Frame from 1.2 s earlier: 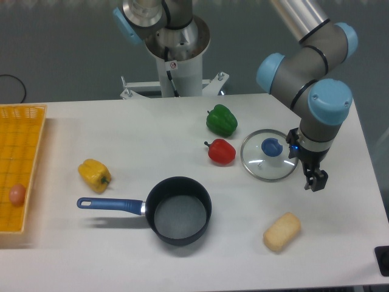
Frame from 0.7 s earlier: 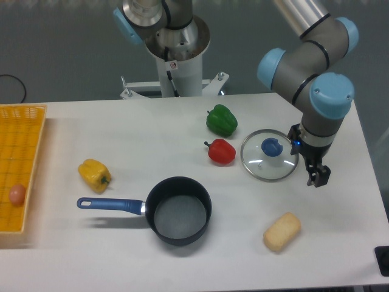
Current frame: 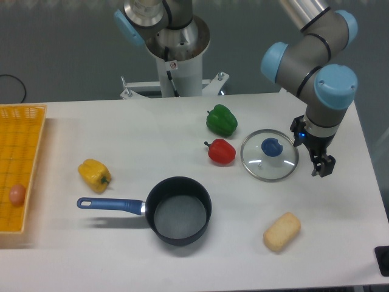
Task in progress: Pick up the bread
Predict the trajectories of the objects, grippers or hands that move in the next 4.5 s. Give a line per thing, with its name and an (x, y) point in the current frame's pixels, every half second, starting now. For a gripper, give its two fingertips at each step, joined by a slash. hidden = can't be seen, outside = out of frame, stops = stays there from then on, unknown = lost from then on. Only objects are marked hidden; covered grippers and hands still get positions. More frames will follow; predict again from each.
beige bread roll: (282, 232) (282, 232) (282, 232) (282, 232) (281, 231) (282, 233) (281, 233) (276, 228) (254, 220) (224, 215)
gripper: (314, 172)/(297, 146) (317, 182)/(294, 157) (315, 219)/(288, 197) (315, 234)/(285, 214) (305, 234)/(277, 214) (302, 233)/(277, 215) (292, 225)/(282, 218) (292, 221)/(286, 217) (266, 210)/(260, 206) (232, 204)/(226, 200)

